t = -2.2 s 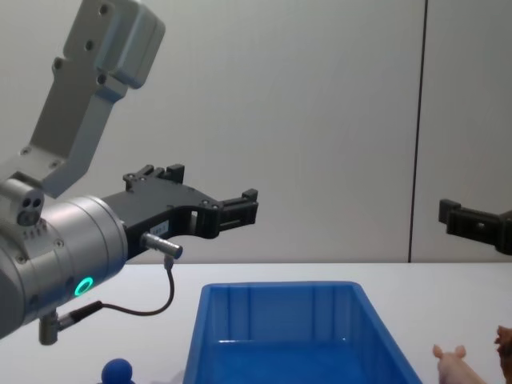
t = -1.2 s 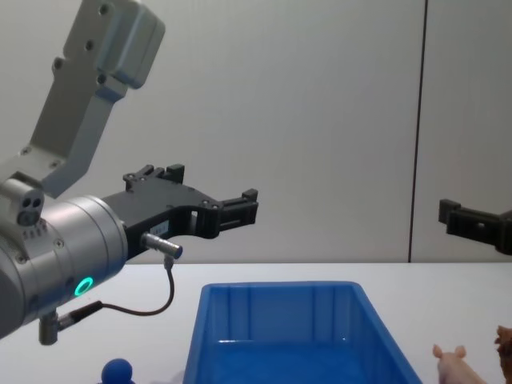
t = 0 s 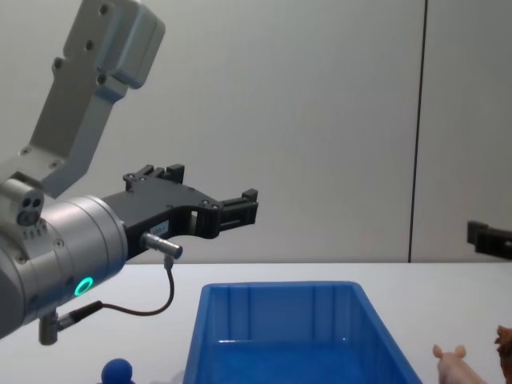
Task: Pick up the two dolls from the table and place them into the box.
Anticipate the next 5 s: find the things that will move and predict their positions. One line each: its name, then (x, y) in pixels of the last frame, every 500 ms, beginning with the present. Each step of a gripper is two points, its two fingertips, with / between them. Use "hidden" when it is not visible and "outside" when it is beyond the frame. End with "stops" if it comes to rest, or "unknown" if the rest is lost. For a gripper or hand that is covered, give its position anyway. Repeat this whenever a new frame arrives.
brown toy lion: (507, 358) (507, 358) (507, 358) (507, 358) (506, 352) (489, 312) (421, 287) (360, 308) (305, 339) (250, 371) (250, 371)
right gripper: (473, 230)/(510, 222) (490, 292)/(510, 283) (498, 342)/(510, 334) outside outside (474, 320)/(494, 313) (409, 301)/(432, 294) (382, 293)/(419, 283) (369, 288)/(422, 276) (355, 282)/(426, 270) (394, 319)/(465, 306)

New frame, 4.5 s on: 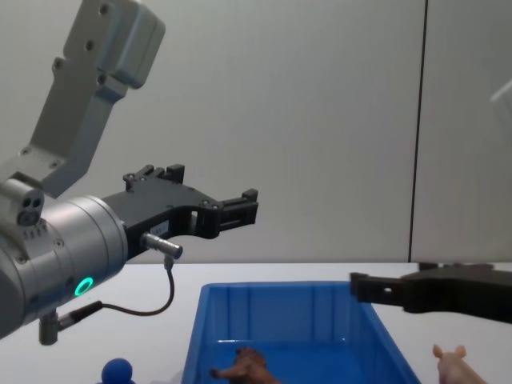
pink toy pig: (458, 372) (458, 372) (458, 372) (458, 372) (454, 371) (453, 352) (423, 303) (378, 264) (300, 348) (284, 370) (284, 370)
right gripper: (355, 282)/(426, 270) (394, 319)/(465, 306) (432, 356)/(504, 343) (485, 380)/(510, 370) outside (434, 367)/(466, 356) (404, 322)/(436, 311) (358, 282)/(390, 270) (321, 287)/(377, 269) (351, 290)/(420, 272) (397, 290)/(474, 275)

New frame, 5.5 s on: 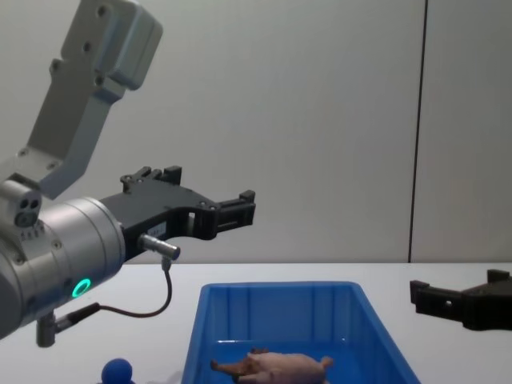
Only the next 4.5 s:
blue rounded doll: (117, 376) (117, 376) (117, 376) (117, 376) (117, 376) (117, 374) (117, 372) (128, 360) (178, 312) (228, 265)
left gripper: (175, 173)/(249, 198) (142, 194)/(218, 215) (113, 238)/(190, 255) (95, 280)/(172, 297) (85, 316)/(160, 333) (88, 336)/(151, 350) (95, 349)/(142, 358) (111, 349)/(145, 354) (159, 296)/(193, 302) (208, 244)/(242, 250)

